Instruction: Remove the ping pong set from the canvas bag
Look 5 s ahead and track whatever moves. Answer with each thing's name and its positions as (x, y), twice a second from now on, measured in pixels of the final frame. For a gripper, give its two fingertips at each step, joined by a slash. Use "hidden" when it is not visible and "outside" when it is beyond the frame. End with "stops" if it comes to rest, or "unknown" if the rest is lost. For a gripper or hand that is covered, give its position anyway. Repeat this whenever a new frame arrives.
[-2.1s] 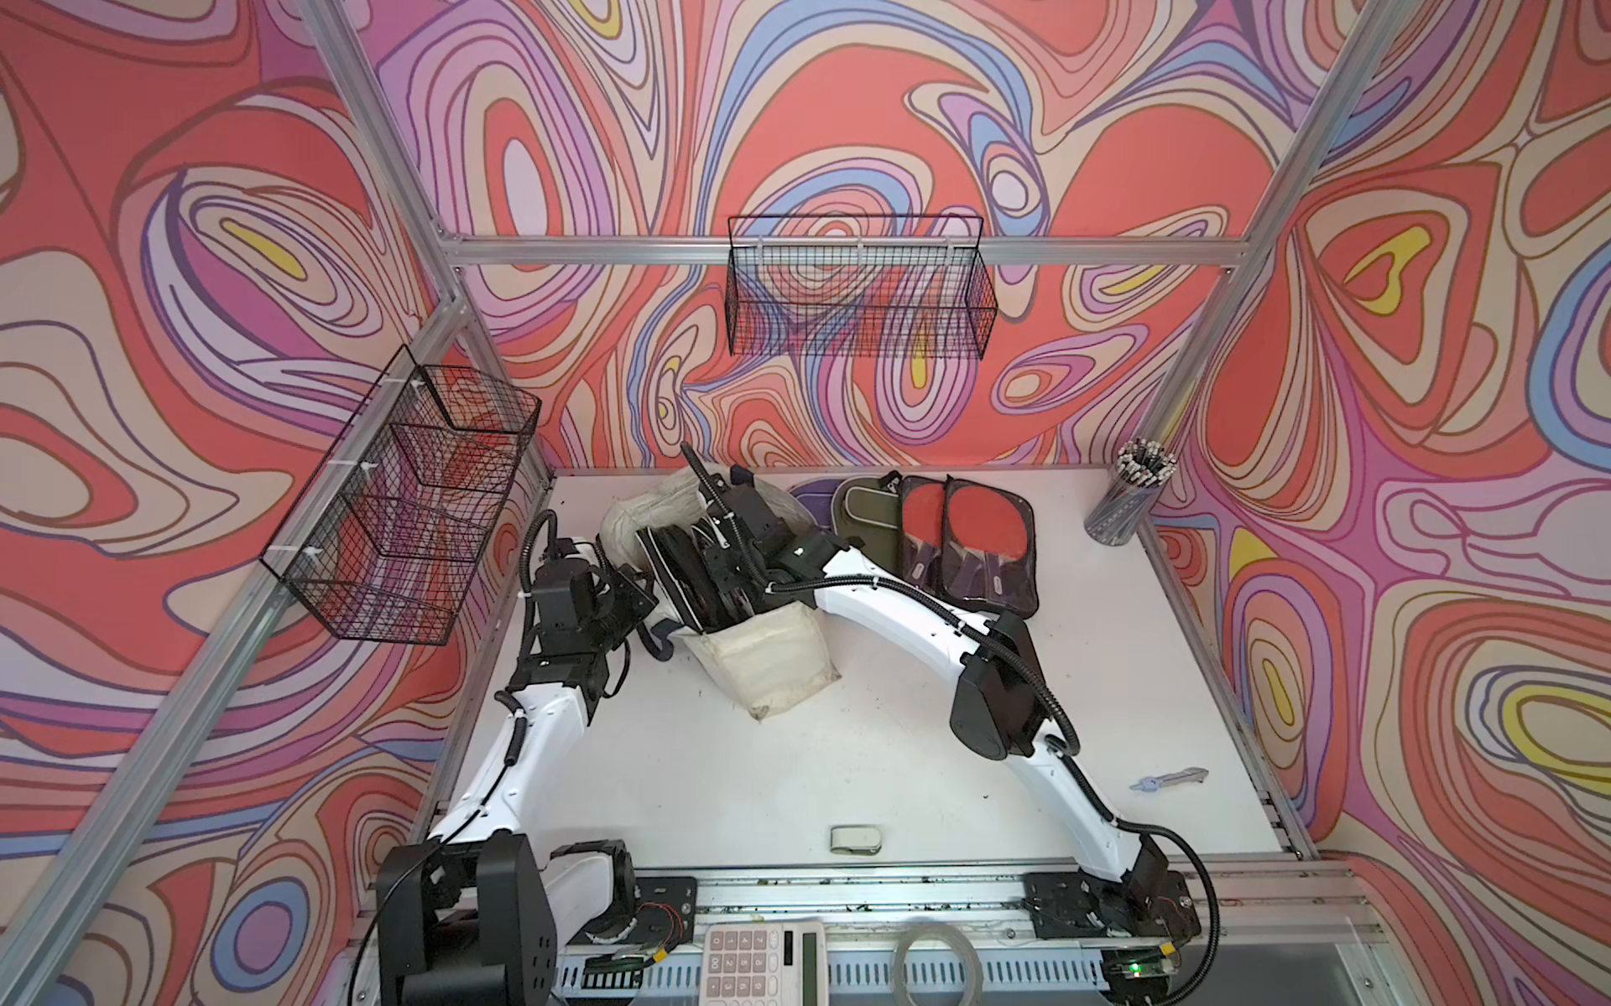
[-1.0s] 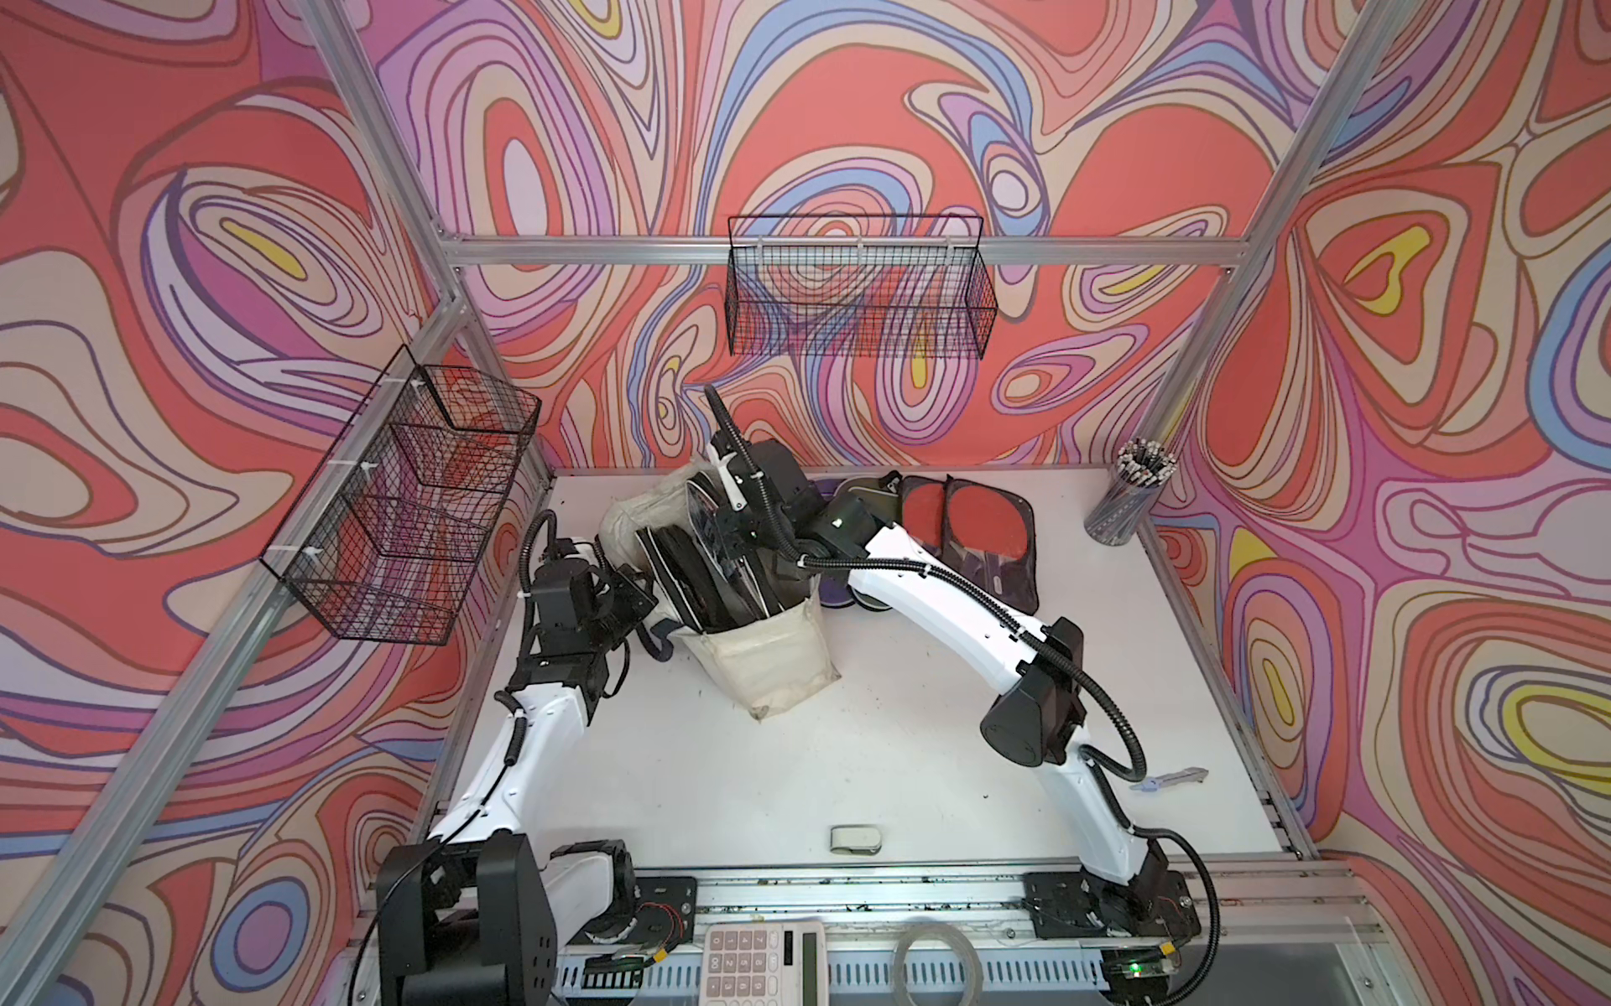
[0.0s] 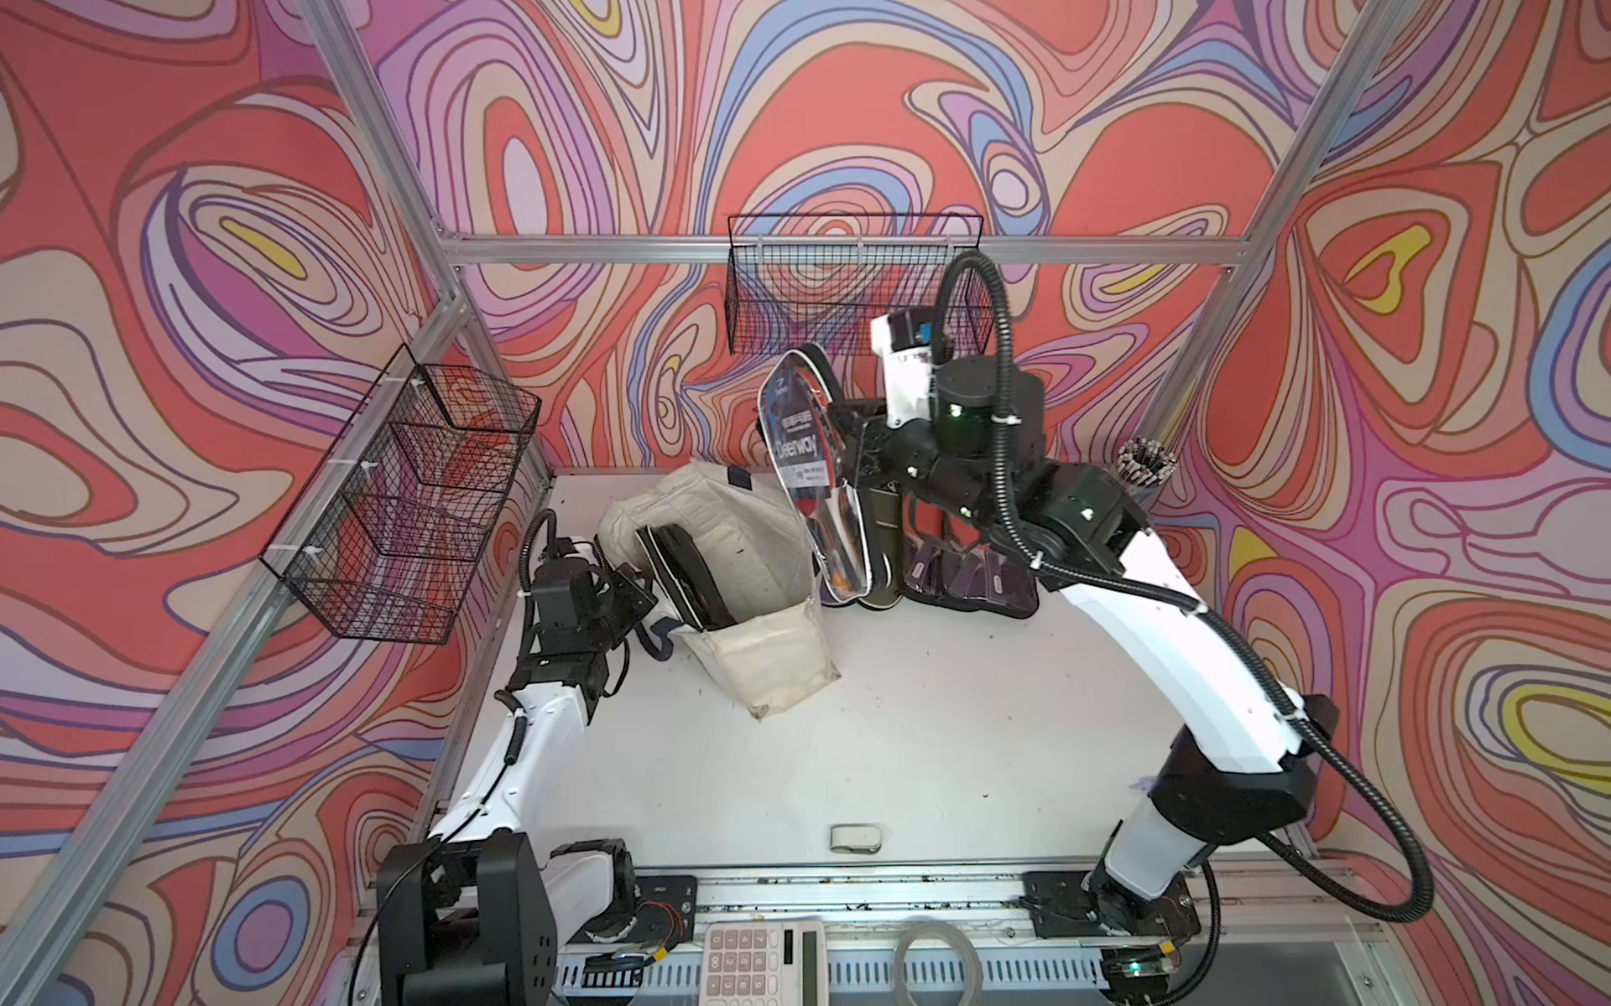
Deerway ping pong set with orange balls: (815, 473) (950, 486) (941, 588) (927, 630) (911, 656) (876, 672) (914, 669) (912, 687) (901, 694) stops
robot's right gripper: (833, 408)/(834, 408) (984, 421)/(985, 421) (974, 525)/(975, 526) (944, 595)/(945, 595) (924, 599)/(924, 599) (894, 610)/(894, 610) (955, 617)/(955, 617) (971, 653)/(971, 653) (947, 667)/(947, 667) (944, 664)/(947, 665) (926, 619)/(963, 630)

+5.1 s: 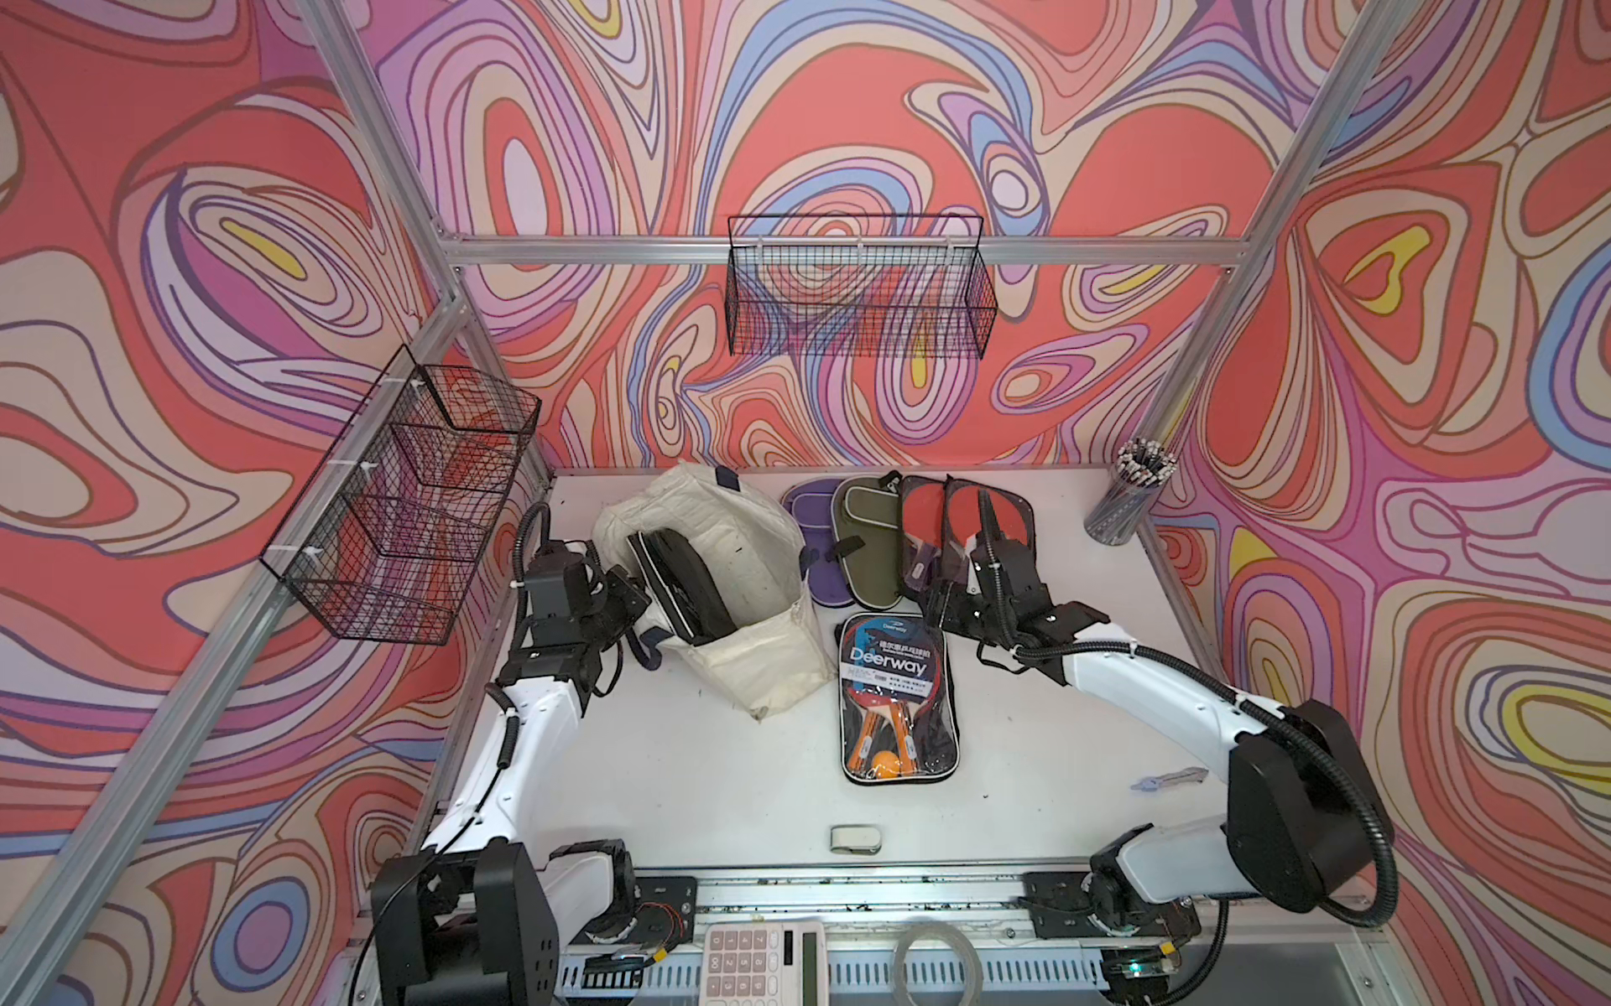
red paddle set in black-edged clear case: (695, 581) (695, 581) (695, 581) (695, 581) (695, 581) (699, 580) (702, 577) (703, 569) (705, 553) (730, 508) (794, 481)
robot's right gripper: (920, 600)/(958, 610) (822, 528)/(864, 522) (698, 559)/(737, 538) (684, 582)/(724, 557) (688, 593)/(727, 569) (694, 584)/(715, 572) (710, 569)/(713, 568) (709, 564)/(712, 562) (704, 533)/(708, 531) (730, 470)/(734, 469) (805, 453)/(809, 452)

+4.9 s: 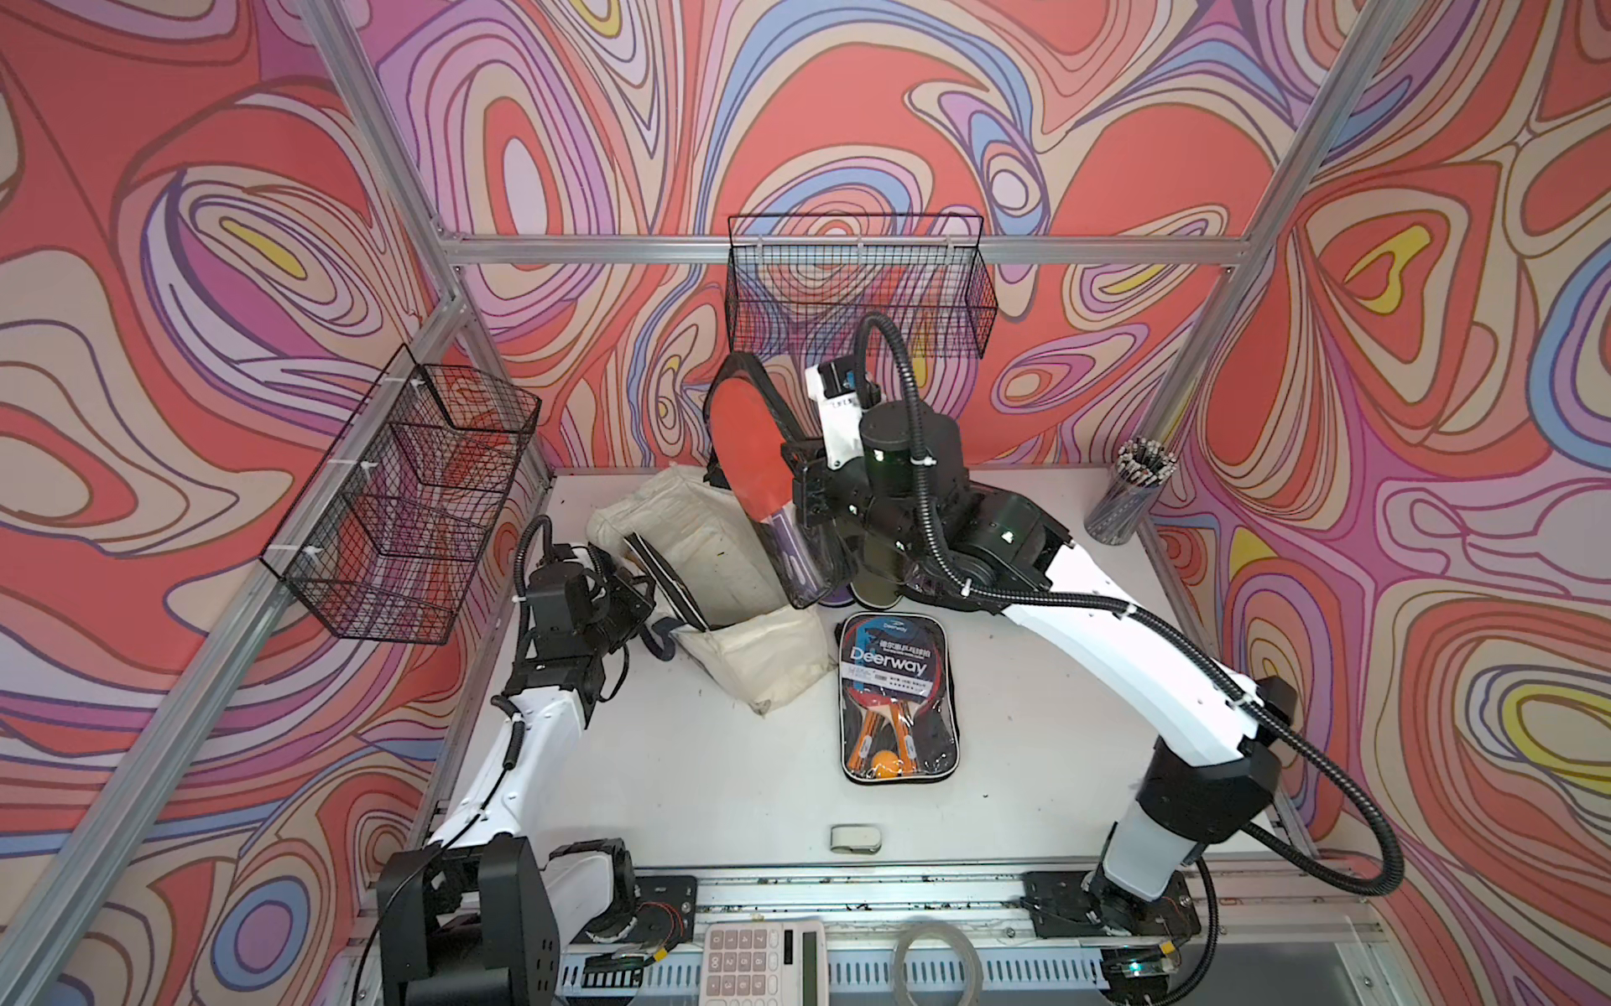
red paddle set in black-edged clear case: (768, 478) (899, 493) (954, 566) (969, 639) (957, 665) (956, 675) (954, 676) (964, 684) stops
robot's right gripper: (786, 448)/(791, 447) (926, 466)/(930, 466) (1003, 536)/(1007, 537) (999, 604)/(1002, 605) (990, 636)/(992, 638) (988, 642)/(990, 644) (993, 657)/(995, 659) (1006, 679)/(1006, 679) (1001, 678)/(1024, 690) (995, 636)/(1040, 657) (890, 532)/(941, 530)

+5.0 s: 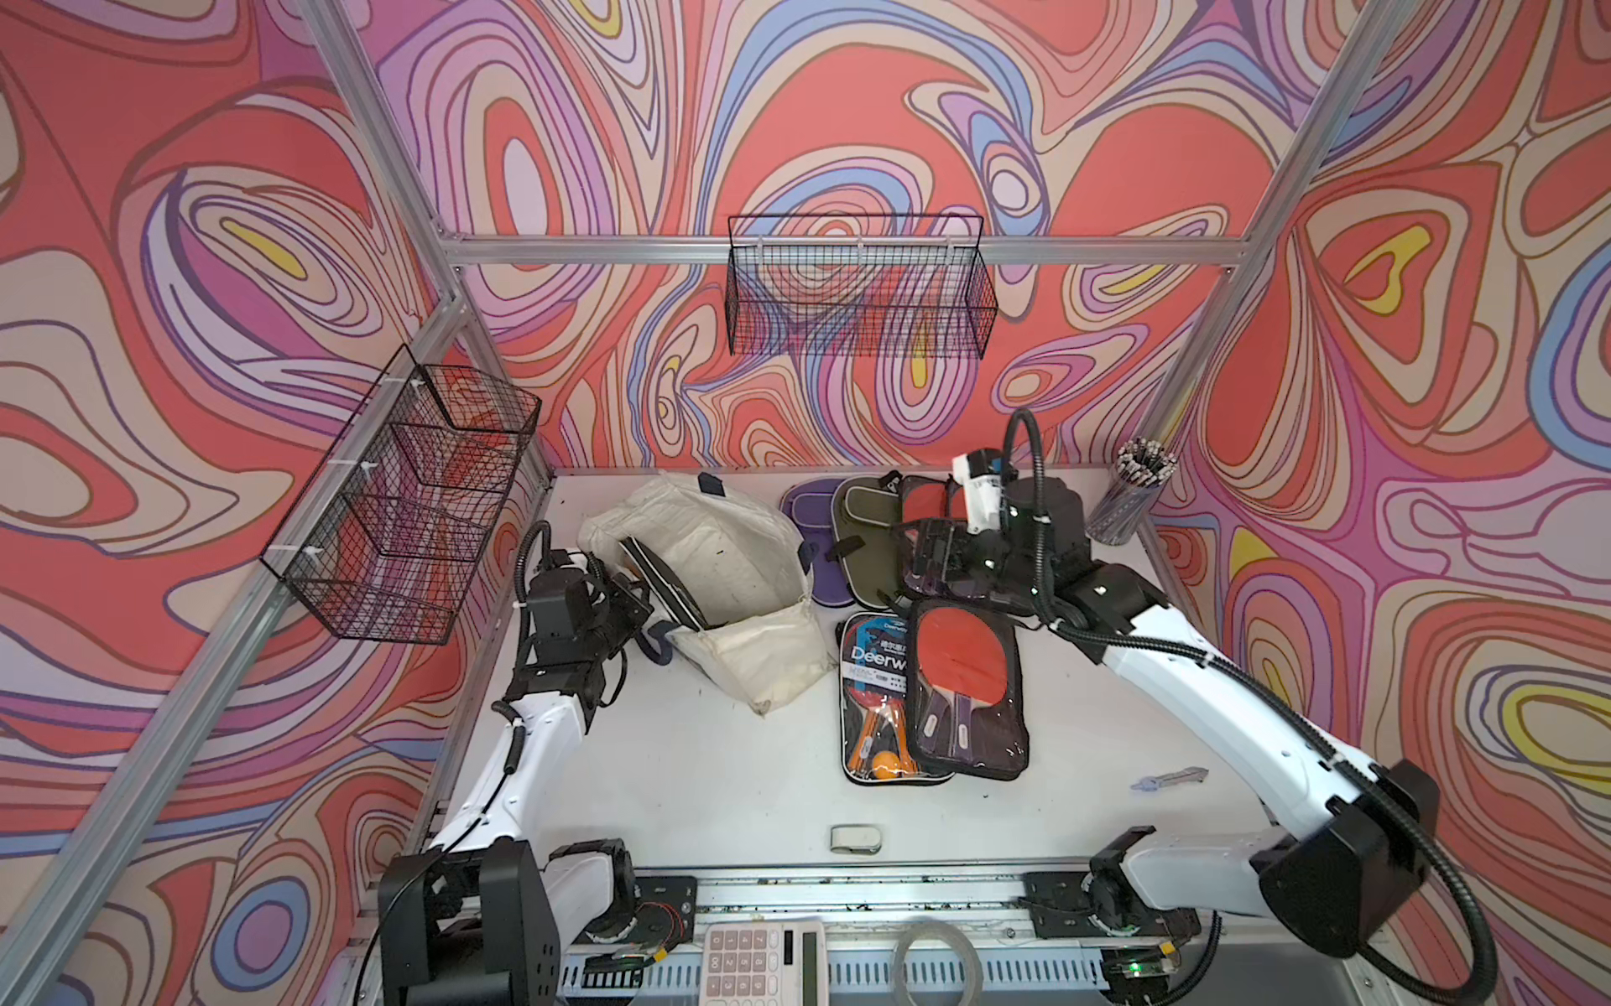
Deerway ping pong set with orange balls: (670, 586) (670, 586) (670, 586) (670, 586) (671, 586) (677, 586) (680, 586) (684, 584) (693, 562) (705, 533) (731, 479)
robot's right gripper: (890, 532)/(940, 530) (727, 552)/(776, 525) (682, 576)/(728, 547) (669, 607)/(713, 573) (665, 621)/(704, 586) (680, 610)/(715, 580) (694, 600)/(701, 594) (696, 590)/(704, 584) (697, 570)/(705, 564) (700, 528)/(709, 522) (731, 475)/(741, 471)

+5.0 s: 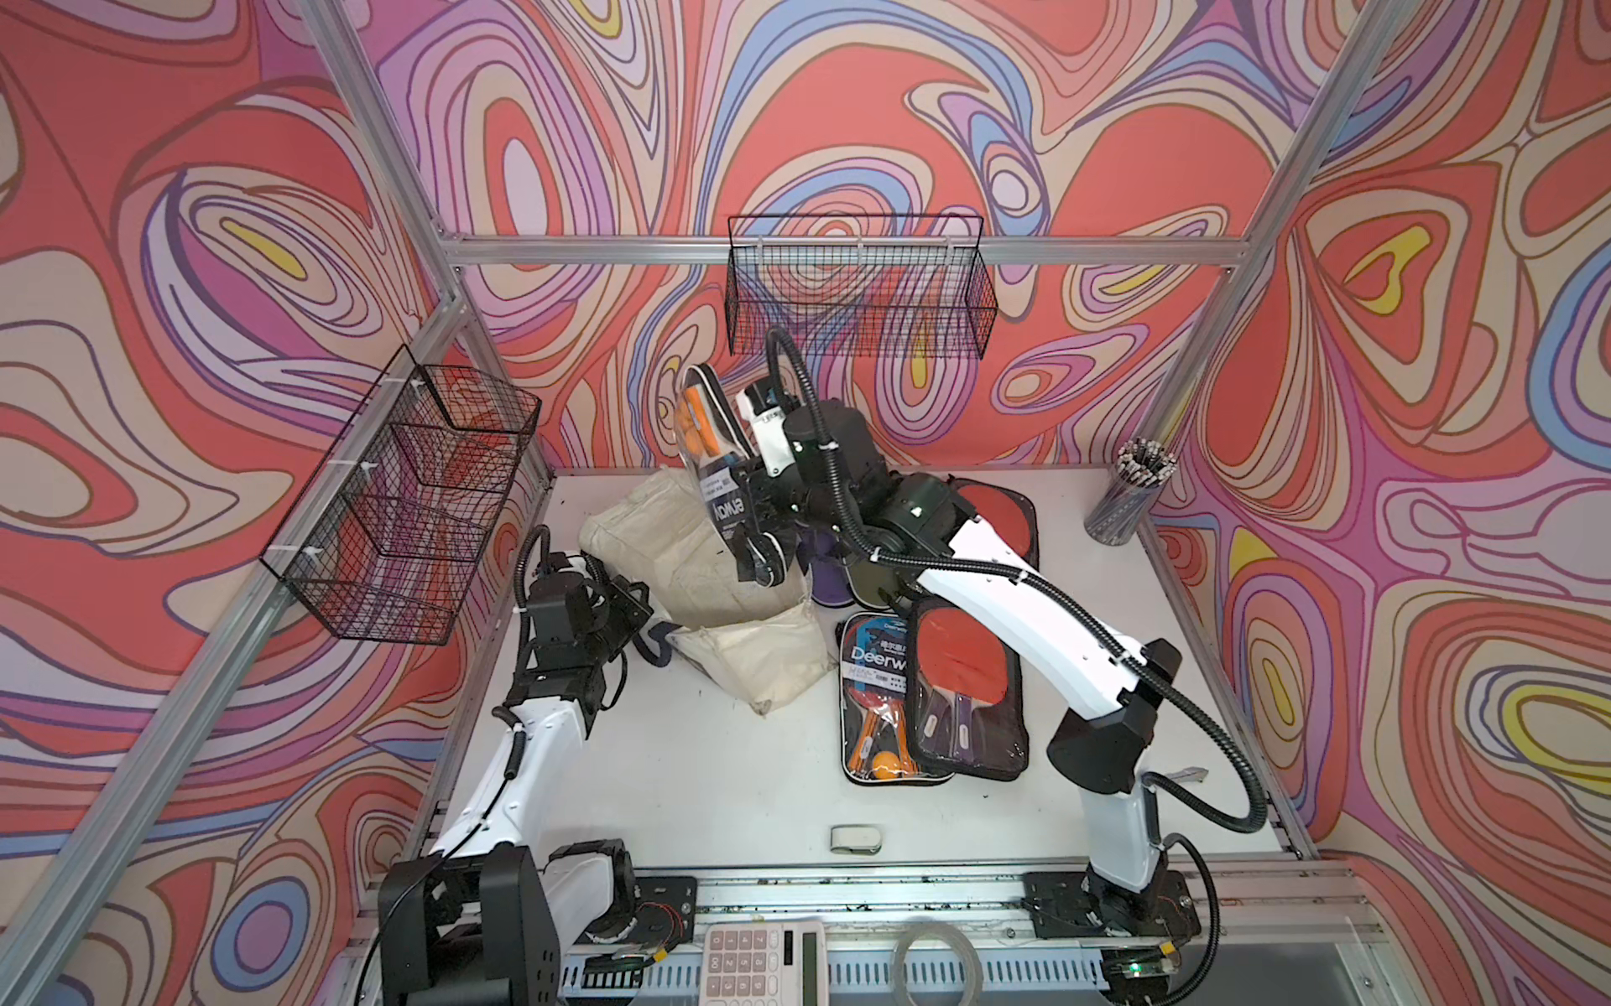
Deerway ping pong set with orange balls: (733, 475) (871, 452) (957, 525) (1017, 597) (1011, 648) (1018, 654) (1024, 656) (1030, 662) (1038, 674) (1046, 690) (1047, 692)
robot's right gripper: (737, 470)/(747, 466) (916, 429)/(925, 430) (1027, 502)/(1034, 506) (1039, 586)/(1045, 592) (1028, 636)/(1034, 642) (1037, 637)/(1045, 642) (1038, 640)/(1066, 659) (1048, 642)/(1094, 672) (1050, 647)/(1100, 678) (1051, 646)/(1101, 678) (1042, 616)/(1092, 647)

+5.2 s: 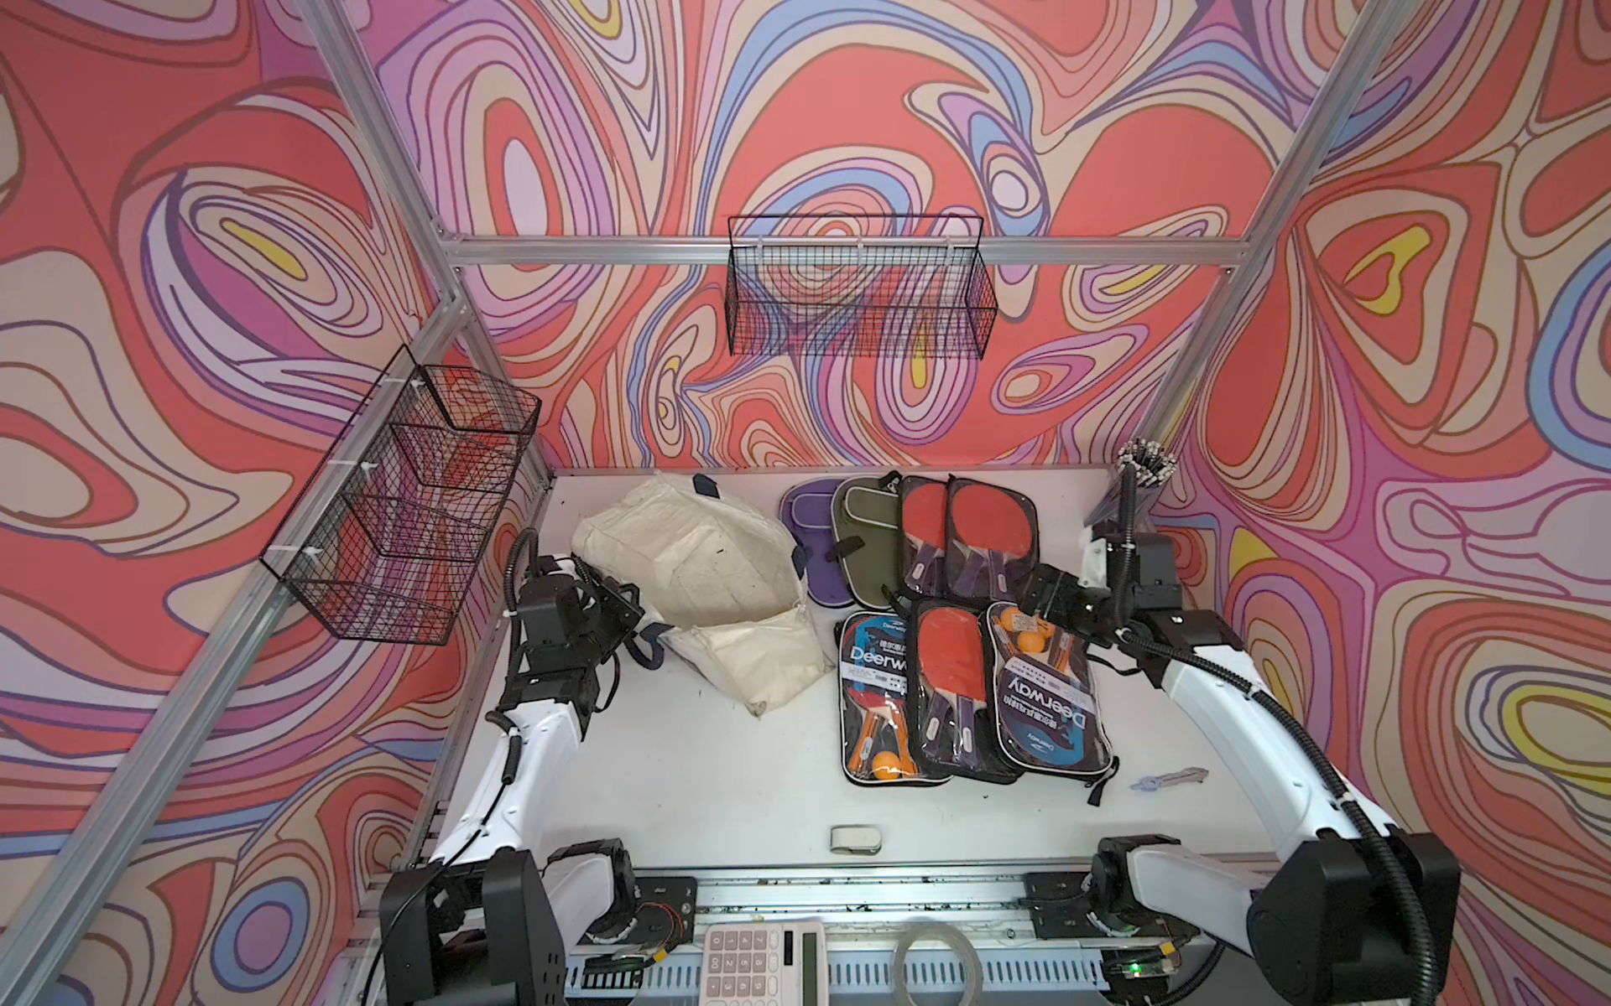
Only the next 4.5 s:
cream canvas bag: (720, 591) (715, 583) (713, 580) (699, 563) (687, 530) (690, 515) stops
robot's left gripper: (636, 586)/(636, 586) (636, 577)/(636, 577) (634, 572)/(634, 572) (625, 543)/(625, 543) (623, 494)/(623, 494) (628, 463)/(629, 462) (613, 465)/(646, 433) (605, 446)/(642, 416) (601, 445)/(644, 415) (587, 450)/(640, 422)
robot's right gripper: (1013, 586)/(1064, 608) (848, 533)/(899, 525) (786, 523)/(823, 513) (782, 515)/(782, 515) (763, 487)/(763, 487) (774, 469)/(774, 469) (754, 469)/(783, 464) (750, 482)/(793, 474) (745, 466)/(791, 457) (760, 469)/(814, 457)

